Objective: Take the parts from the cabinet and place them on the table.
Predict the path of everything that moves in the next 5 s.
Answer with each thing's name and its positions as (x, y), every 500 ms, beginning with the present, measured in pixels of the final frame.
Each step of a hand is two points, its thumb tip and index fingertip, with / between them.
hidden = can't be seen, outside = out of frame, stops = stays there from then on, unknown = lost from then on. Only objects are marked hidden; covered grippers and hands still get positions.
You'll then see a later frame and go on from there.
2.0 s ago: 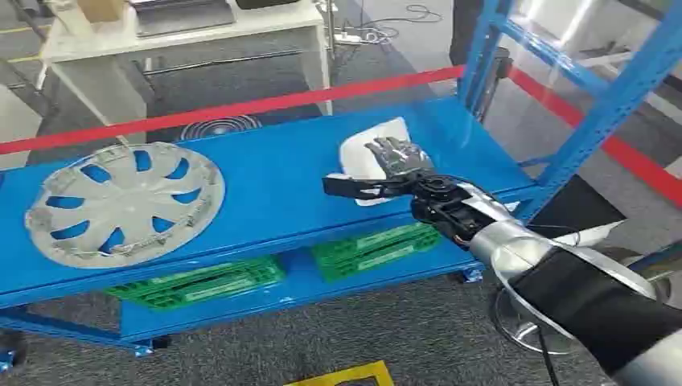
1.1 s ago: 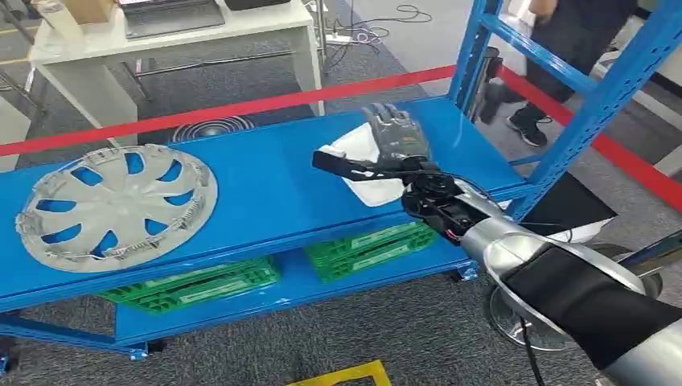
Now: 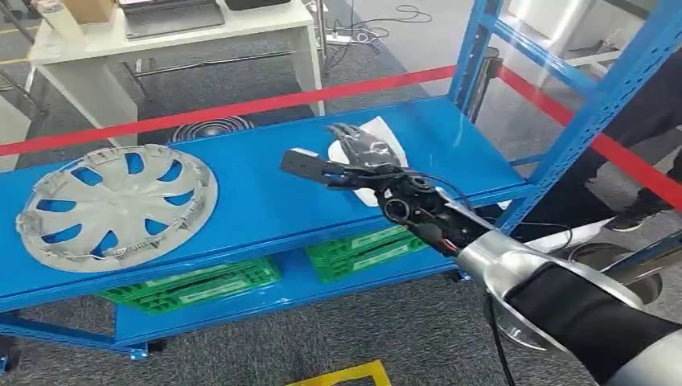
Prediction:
right robot hand: (348, 161)/(327, 128) (345, 167)/(323, 135) (354, 181)/(332, 148) (371, 192)/(356, 160) (377, 195)/(363, 163) (387, 195)/(372, 161) (388, 189)/(375, 155) (390, 184)/(378, 148) (387, 175)/(375, 139) (378, 176)/(362, 141) (388, 178)/(374, 143)

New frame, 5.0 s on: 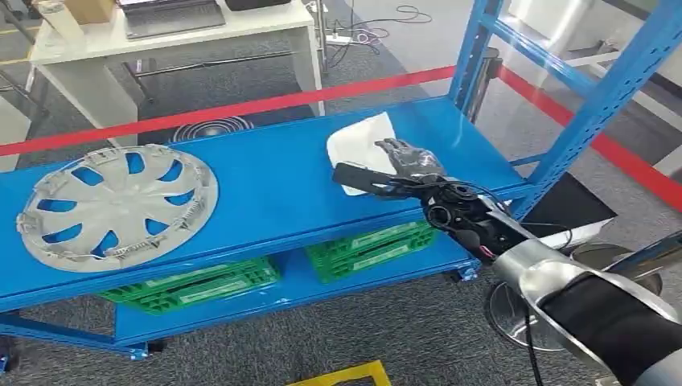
right robot hand: (388, 178)/(374, 143) (393, 172)/(380, 135) (387, 172)/(372, 137) (376, 176)/(357, 143) (378, 180)/(360, 149) (376, 182)/(356, 151) (375, 183)/(353, 151) (376, 185)/(354, 154) (379, 188)/(357, 158) (381, 190)/(360, 160) (383, 187)/(363, 157)

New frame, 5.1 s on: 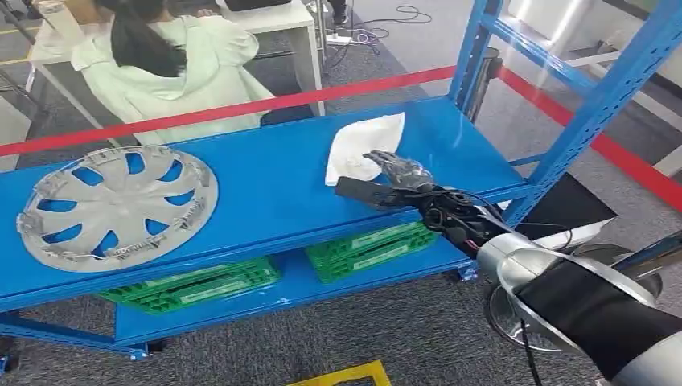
white curved plastic panel: (364, 148) (364, 148) (364, 148) (364, 148) (364, 148) (356, 162) (319, 167) (308, 172) (322, 175) (355, 178) (378, 180)
right robot hand: (384, 187)/(363, 156) (379, 145)/(359, 113) (374, 131)/(353, 99) (374, 130)/(353, 98) (374, 131)/(353, 99) (385, 139)/(363, 107) (375, 134)/(353, 103) (372, 140)/(349, 110) (366, 149)/(344, 118) (366, 152)/(344, 122) (368, 155)/(345, 124)

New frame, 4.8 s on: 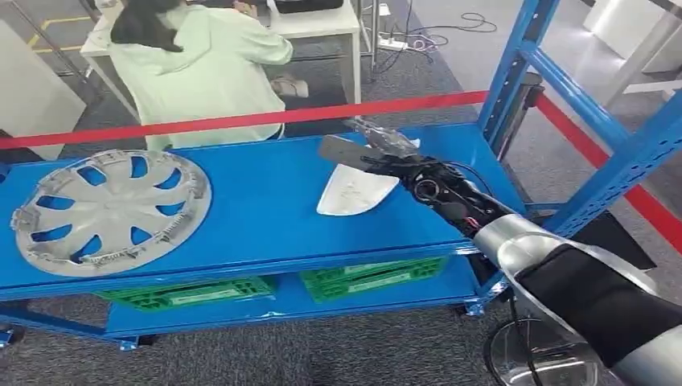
white curved plastic panel: (365, 179) (396, 181) (386, 184) (408, 187) (403, 190) (402, 190) (401, 190) (401, 190) (401, 190) (406, 189) (407, 189)
right robot hand: (368, 152)/(344, 122) (369, 159)/(347, 128) (350, 179)/(361, 133) (351, 179)/(354, 130) (359, 188)/(362, 136) (361, 203)/(364, 149) (363, 218)/(365, 162) (370, 220)/(372, 165) (384, 224)/(385, 173) (395, 229)/(395, 180) (399, 229)/(397, 181)

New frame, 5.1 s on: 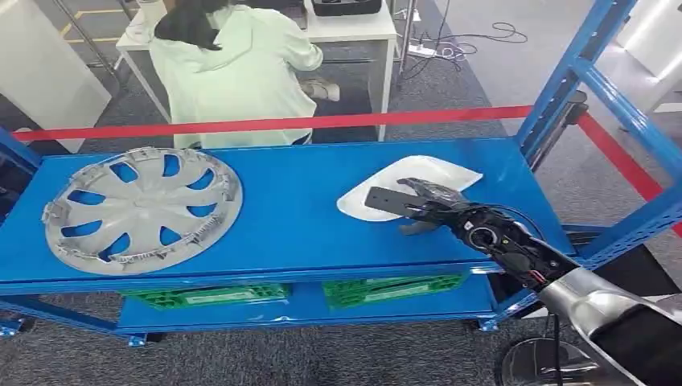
right robot hand: (400, 229)/(397, 181) (401, 225)/(400, 179) (406, 223)/(406, 180) (406, 221)/(408, 178) (401, 217)/(401, 173) (388, 211)/(387, 163) (386, 210)/(387, 162) (396, 207)/(396, 159) (412, 206)/(412, 160) (420, 211)/(416, 165) (425, 214)/(420, 172)

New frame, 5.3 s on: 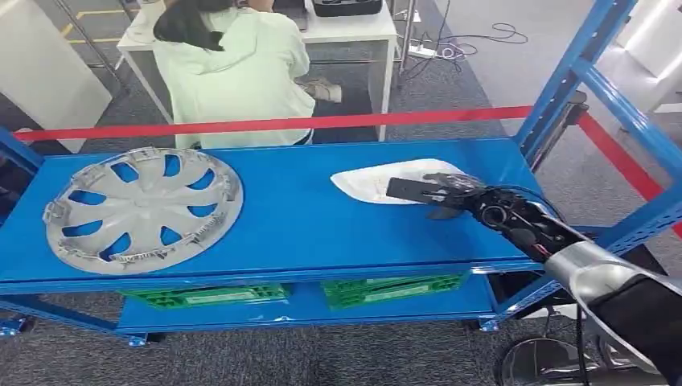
white curved plastic panel: (406, 181) (405, 172) (403, 168) (367, 140) (330, 112) (242, 168) (189, 215) (146, 254) (135, 261) (140, 264) (128, 265)
right robot hand: (428, 215)/(423, 177) (429, 199)/(430, 177) (427, 198)/(427, 175) (392, 179)/(401, 153) (356, 159)/(375, 131) (296, 212)/(312, 181) (261, 255)/(272, 219) (233, 289)/(238, 250) (225, 295)/(230, 254) (227, 295)/(234, 255) (222, 295)/(228, 254)

